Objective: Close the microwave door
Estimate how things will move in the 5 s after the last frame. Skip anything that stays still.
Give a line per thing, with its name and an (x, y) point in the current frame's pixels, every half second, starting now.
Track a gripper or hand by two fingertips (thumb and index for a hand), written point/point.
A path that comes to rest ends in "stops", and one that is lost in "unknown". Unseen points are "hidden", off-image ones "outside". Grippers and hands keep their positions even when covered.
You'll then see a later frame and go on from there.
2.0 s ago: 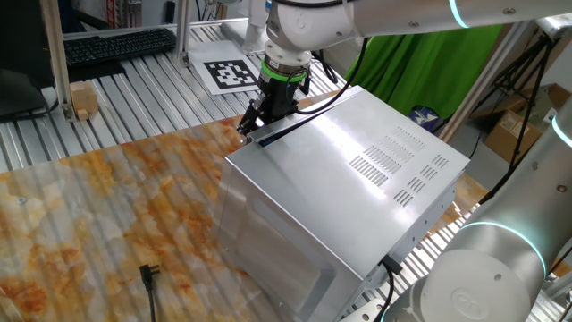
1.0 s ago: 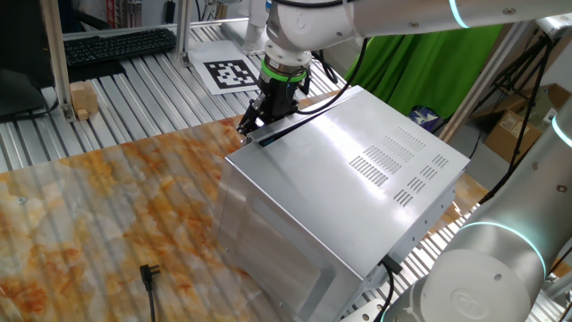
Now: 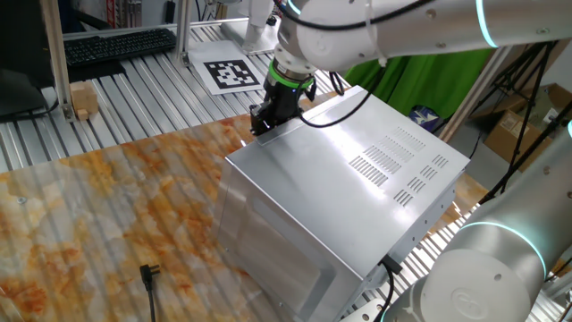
gripper: (253, 145)/(272, 141) (261, 144)/(262, 144) (262, 144)/(262, 144) (261, 144)/(261, 144) (261, 144)/(261, 144) (261, 144)/(261, 144) (261, 144)/(261, 144) (261, 145)/(261, 145) (255, 140)/(255, 140) (244, 129)/(244, 129) (240, 122)/(240, 122)

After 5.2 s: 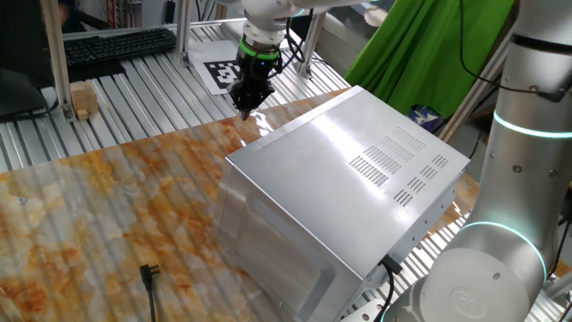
silver microwave door: (299, 146) (299, 146) (299, 146) (299, 146) (293, 140) (289, 137) stops
human hand: outside (172, 61)/(173, 76) (215, 111)/(216, 133) (233, 128)/(231, 150) (235, 130)/(233, 150) (227, 123)/(228, 143) (194, 74)/(196, 92) (155, 20)/(154, 33) (132, 25)/(137, 37) (151, 61)/(158, 78) (212, 115)/(216, 139)

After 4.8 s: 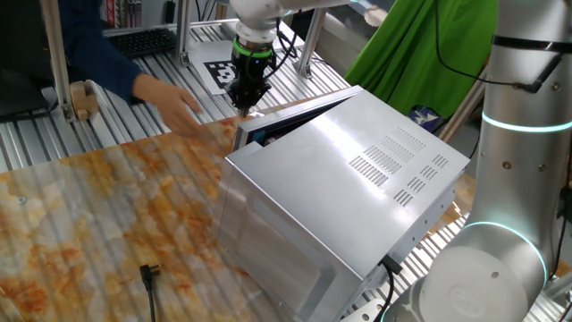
human hand: (200, 110)/(206, 135) (229, 122)/(232, 145) (219, 118)/(226, 138) (189, 67)/(194, 83) outside outside outside outside outside outside outside
gripper: (241, 117)/(241, 117) (244, 117)/(244, 117) (246, 117)/(246, 117) (246, 117)/(246, 117) (246, 116)/(246, 116) (246, 114)/(246, 114) (241, 113)/(241, 113) (238, 106)/(238, 106) (239, 115)/(239, 115) (241, 125)/(241, 125) (243, 133)/(243, 133)

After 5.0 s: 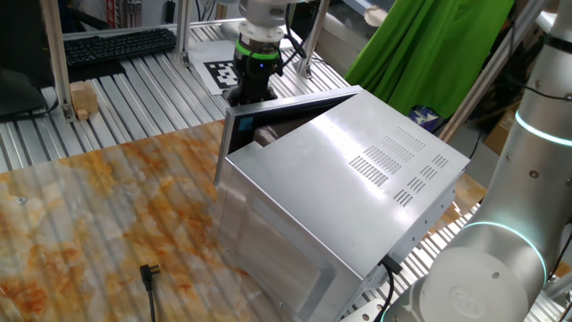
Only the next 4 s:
silver microwave door: (282, 130) (287, 134) (293, 139) (296, 142) (298, 144) stops
gripper: (242, 130)/(242, 130) (245, 140)/(245, 140) (249, 148)/(249, 148) (254, 151)/(254, 151) (257, 150)/(257, 150) (260, 152)/(260, 152) (261, 149)/(261, 149) (244, 130)/(244, 130) (242, 122)/(242, 122)

